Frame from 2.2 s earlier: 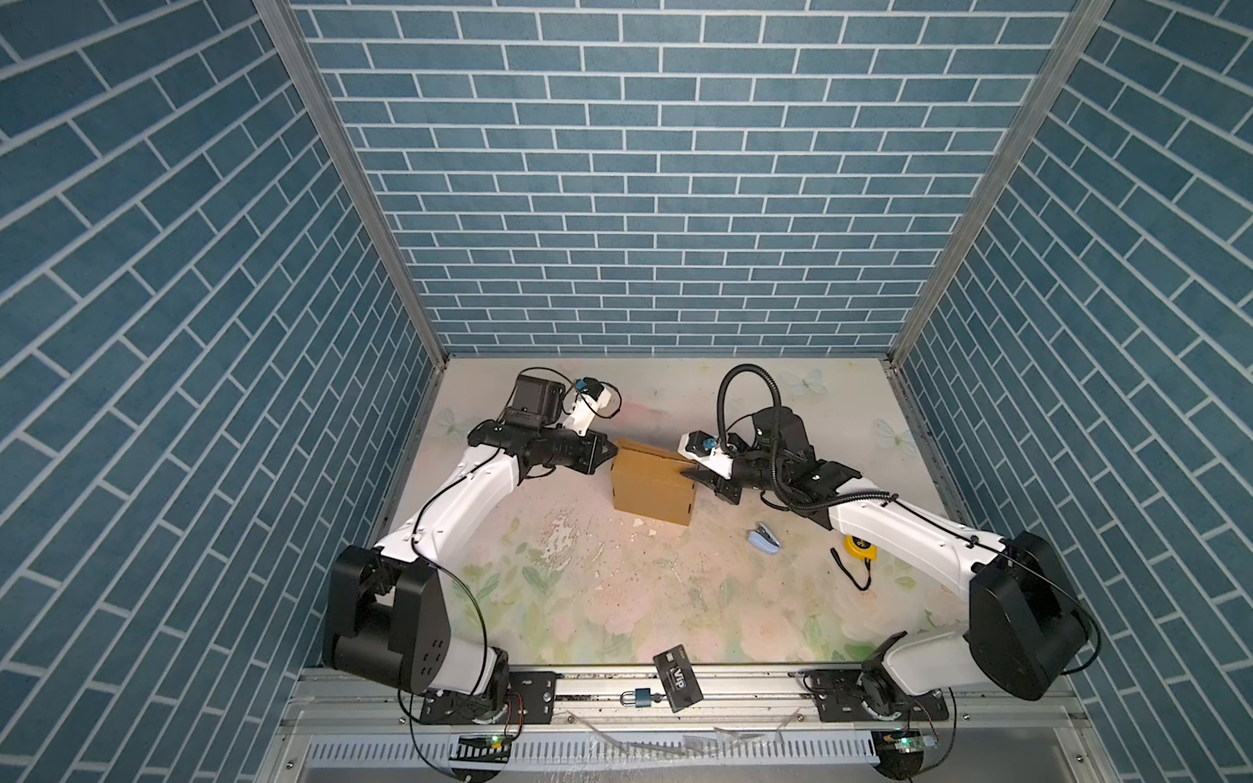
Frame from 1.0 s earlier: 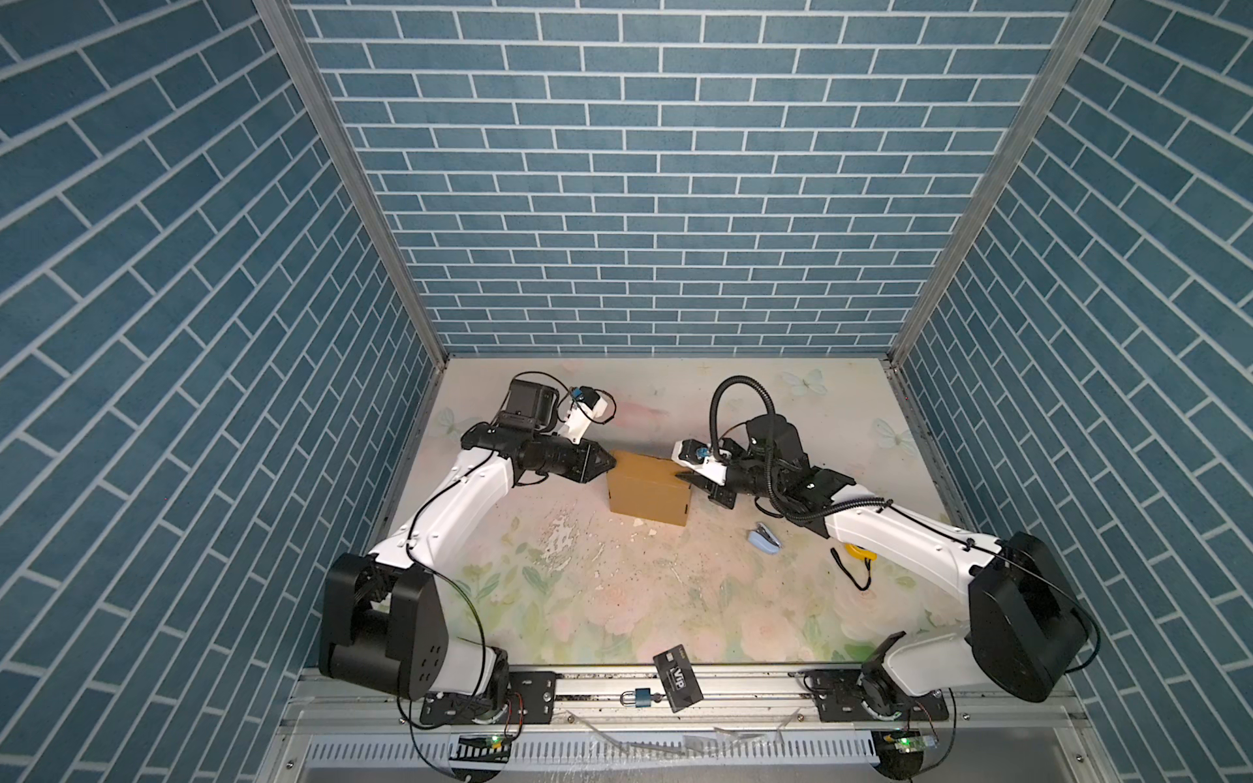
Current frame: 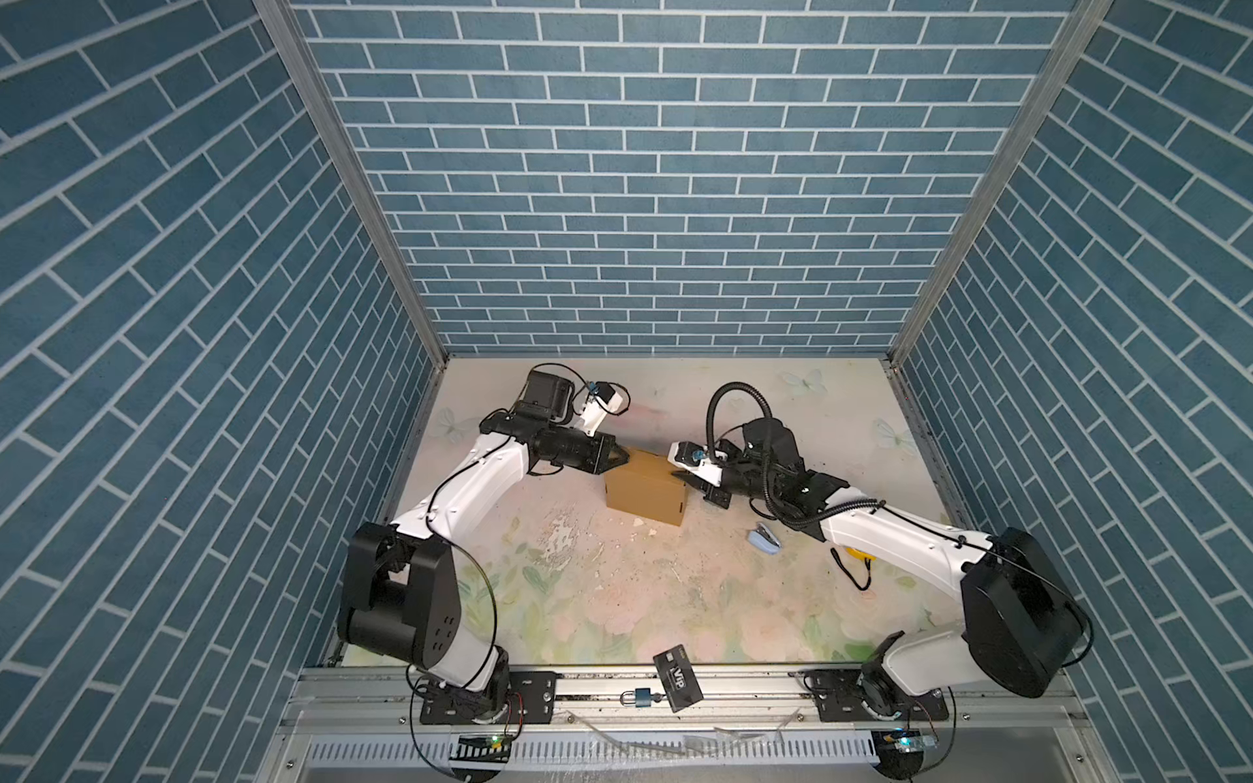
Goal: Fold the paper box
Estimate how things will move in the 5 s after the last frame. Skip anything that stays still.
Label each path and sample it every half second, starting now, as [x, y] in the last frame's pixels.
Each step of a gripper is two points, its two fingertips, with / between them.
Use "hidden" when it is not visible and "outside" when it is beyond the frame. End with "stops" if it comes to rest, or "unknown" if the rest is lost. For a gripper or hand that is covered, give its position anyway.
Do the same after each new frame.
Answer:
brown cardboard box: [646, 485] [644, 487] [644, 487] [643, 489] [642, 490] [640, 492] [634, 519] [626, 558] stops
left gripper: [630, 460]/[629, 454] [634, 444]/[632, 438] [634, 448]/[632, 442] [633, 450]/[631, 445] [632, 452]/[630, 447] [632, 453]/[630, 448] [632, 457]/[630, 451] [631, 469]/[629, 463] [628, 505]/[629, 495] [619, 566]/[627, 547] [622, 570]/[628, 552]
right gripper: [671, 474]/[677, 466] [670, 476]/[675, 468] [668, 476]/[673, 468] [668, 484]/[675, 474] [667, 489]/[675, 478] [666, 477]/[674, 468] [666, 474]/[673, 467] [666, 490]/[673, 484] [668, 500]/[673, 494] [669, 488]/[671, 484] [661, 492]/[663, 488]

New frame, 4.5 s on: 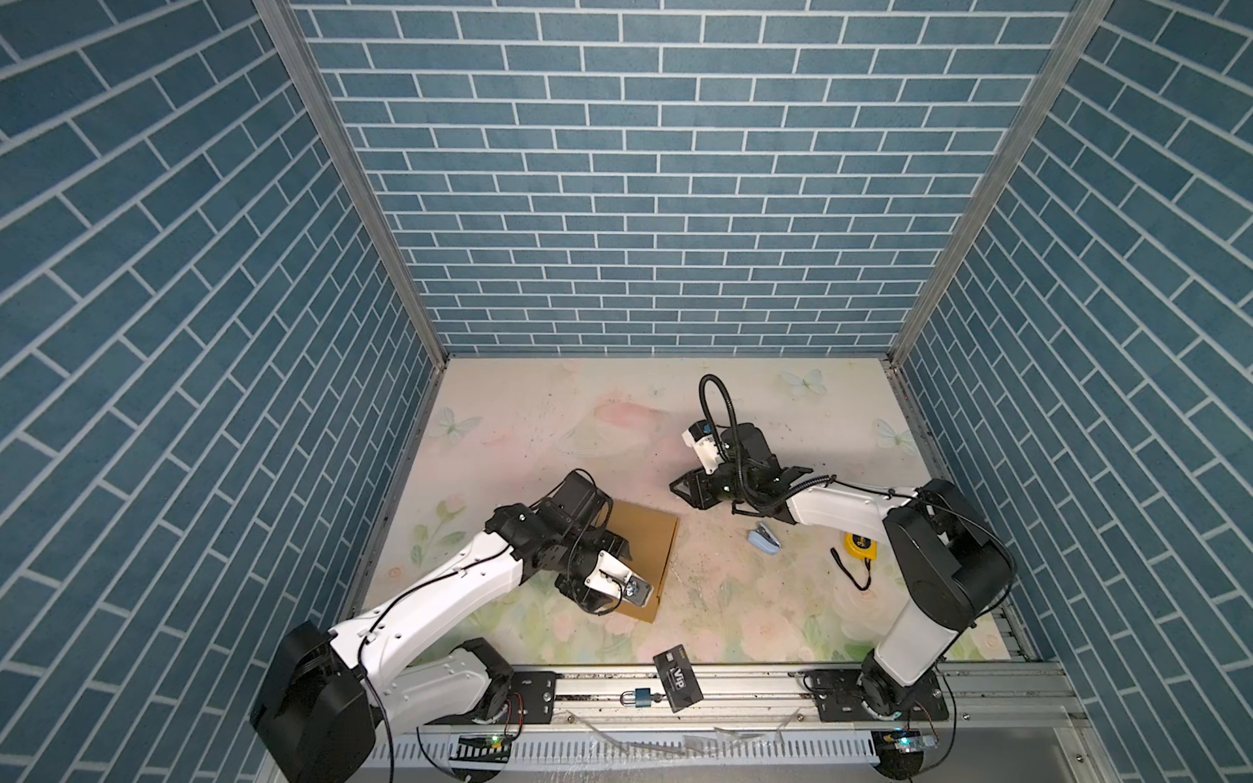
brown cardboard box: [626, 558] [626, 558] [631, 549] [633, 541] [632, 530] [635, 529] [638, 525] stops
left gripper: [619, 566]/[626, 546] [622, 570]/[628, 552] [624, 562]/[630, 544] [624, 559]/[632, 543] [624, 550]/[634, 534] [637, 551]/[645, 536] [644, 551]/[653, 535] [649, 550]/[659, 534] [653, 549]/[663, 533] [648, 539]/[658, 523] [604, 529]/[614, 510]

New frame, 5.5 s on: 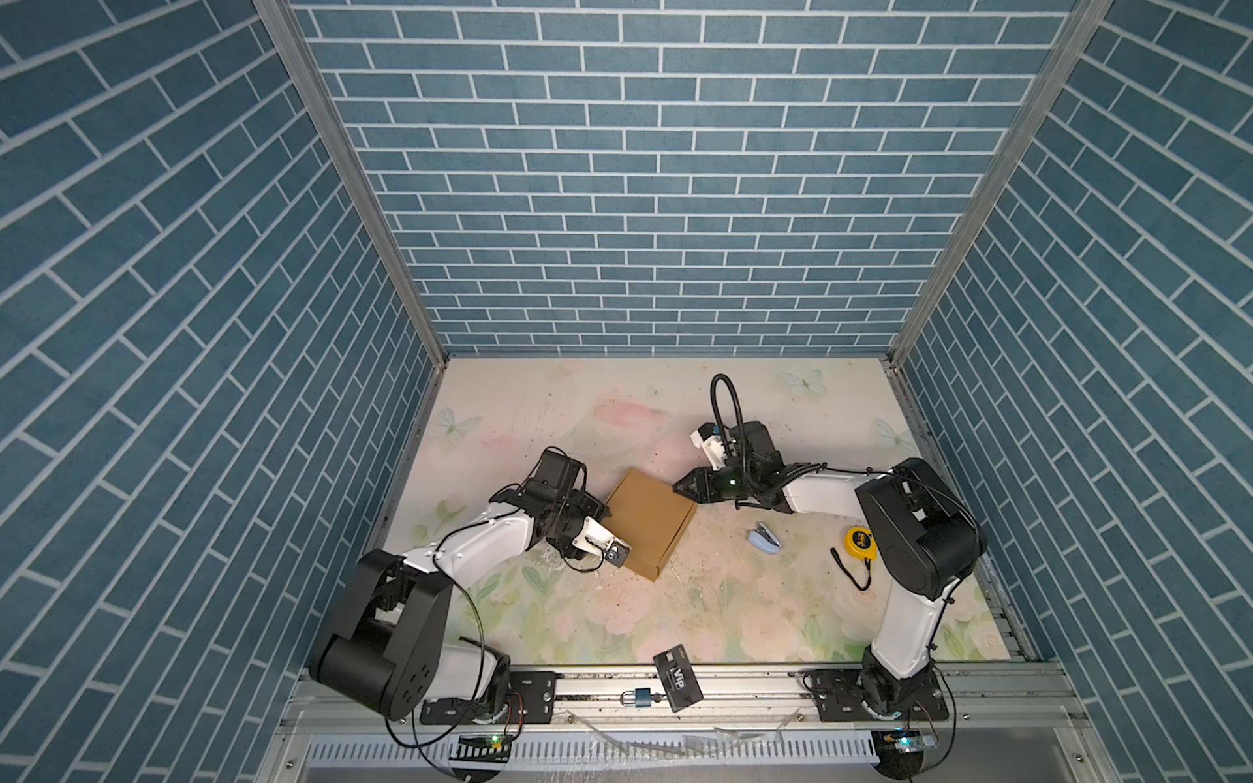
brown cardboard box: [646, 523] [652, 514] [657, 509] [661, 511] [663, 508] [666, 505] [666, 505] [669, 507] stops
left gripper: [599, 525]/[609, 509] [606, 518]/[616, 504] [624, 521]/[633, 509] [657, 537]/[665, 528] [668, 538]/[675, 530] [675, 534]/[683, 527] [679, 533]/[686, 525] [676, 532]/[684, 521] [657, 553]/[674, 493] [641, 549]/[661, 484] [628, 538]/[647, 481]
right gripper: [673, 489]/[675, 484] [672, 484]/[674, 480] [673, 482]/[675, 478] [678, 483]/[680, 478] [679, 481]/[681, 475] [683, 472]/[685, 468] [685, 472]/[687, 466] [685, 472]/[687, 466] [687, 478]/[689, 472] [695, 496]/[697, 491] [705, 517]/[707, 512]

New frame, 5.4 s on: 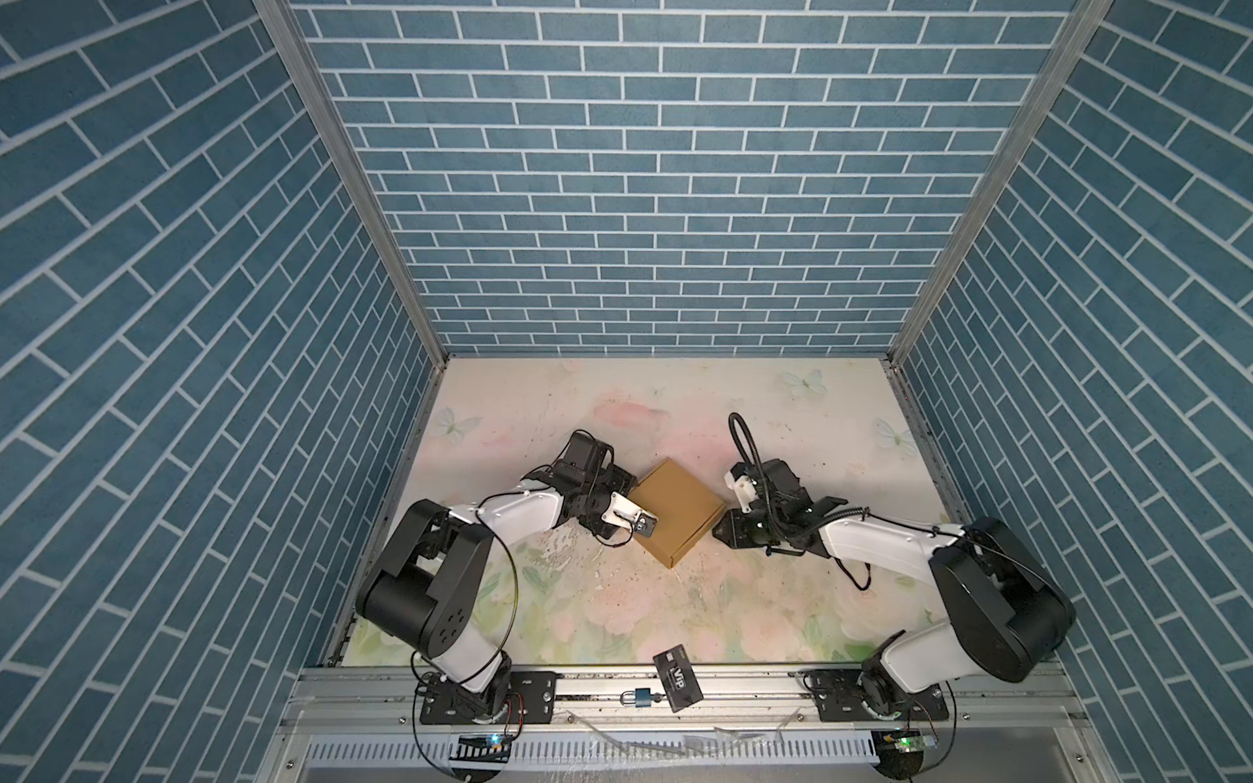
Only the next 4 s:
brown cardboard box: [673, 511] [664, 496] [655, 483] [648, 479] stops
left gripper: [617, 529]/[636, 480] [612, 518]/[625, 464] [605, 499]/[609, 457] [612, 487]/[610, 478] [631, 494]/[629, 487] [617, 487]/[619, 478] [570, 485]/[578, 458] [550, 497]/[556, 466] [550, 505]/[556, 468]
right gripper: [713, 534]/[715, 529] [708, 506]/[710, 500] [704, 480]/[705, 474] [695, 464]/[697, 458] [689, 455]/[691, 449] [720, 459]/[720, 451] [773, 493]/[769, 464] [818, 493]/[820, 464] [820, 503]/[826, 472]

